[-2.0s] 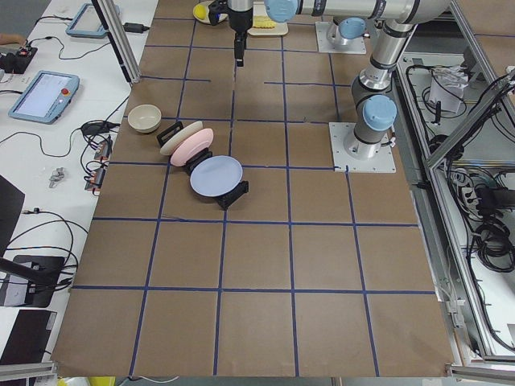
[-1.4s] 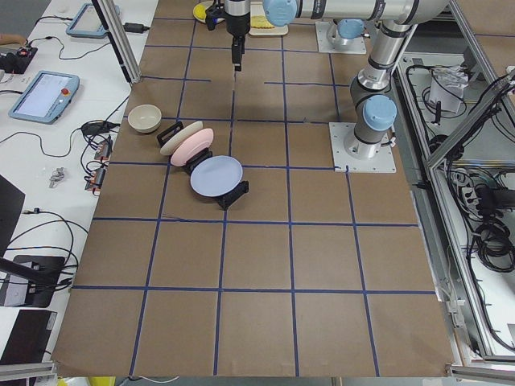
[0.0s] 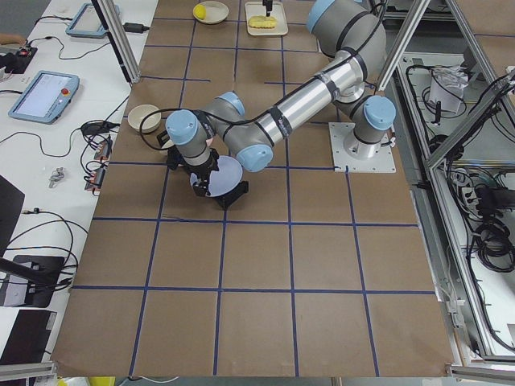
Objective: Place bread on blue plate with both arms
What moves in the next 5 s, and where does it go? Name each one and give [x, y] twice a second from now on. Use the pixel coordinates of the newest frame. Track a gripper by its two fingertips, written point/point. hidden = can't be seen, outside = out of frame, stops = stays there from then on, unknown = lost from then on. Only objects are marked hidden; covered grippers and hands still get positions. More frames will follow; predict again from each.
blue plate: [216, 176] [216, 176] [218, 175] [220, 172] [221, 170] [240, 148] [251, 122] [246, 100] [242, 79] stops
left gripper: [200, 196]/[204, 192] [204, 205]/[207, 199] [204, 206]/[207, 200] [202, 201]/[205, 196] [200, 196]/[203, 192] [218, 169]/[220, 165] [231, 140]/[233, 136] [231, 117]/[233, 113] [232, 94]/[233, 90] [229, 87]/[230, 82] [225, 88]/[227, 83]

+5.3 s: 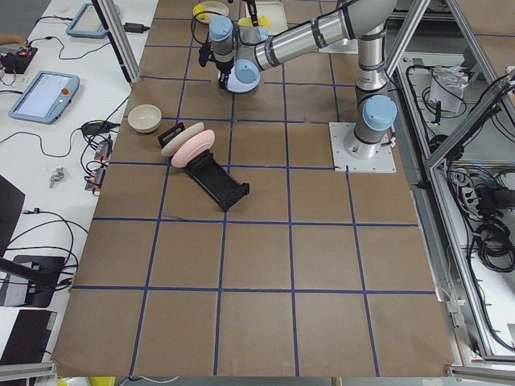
yellow bread: [254, 22] [249, 39] [244, 56] [239, 71] stops
left gripper: [223, 88]/[224, 84] [229, 81]/[230, 76] [235, 73]/[236, 69] [241, 67]/[241, 63] [240, 66]/[240, 62] stops
right gripper: [256, 26]/[254, 20] [250, 43]/[248, 37] [244, 61]/[243, 55] [239, 76]/[237, 70] outside outside outside outside outside outside outside

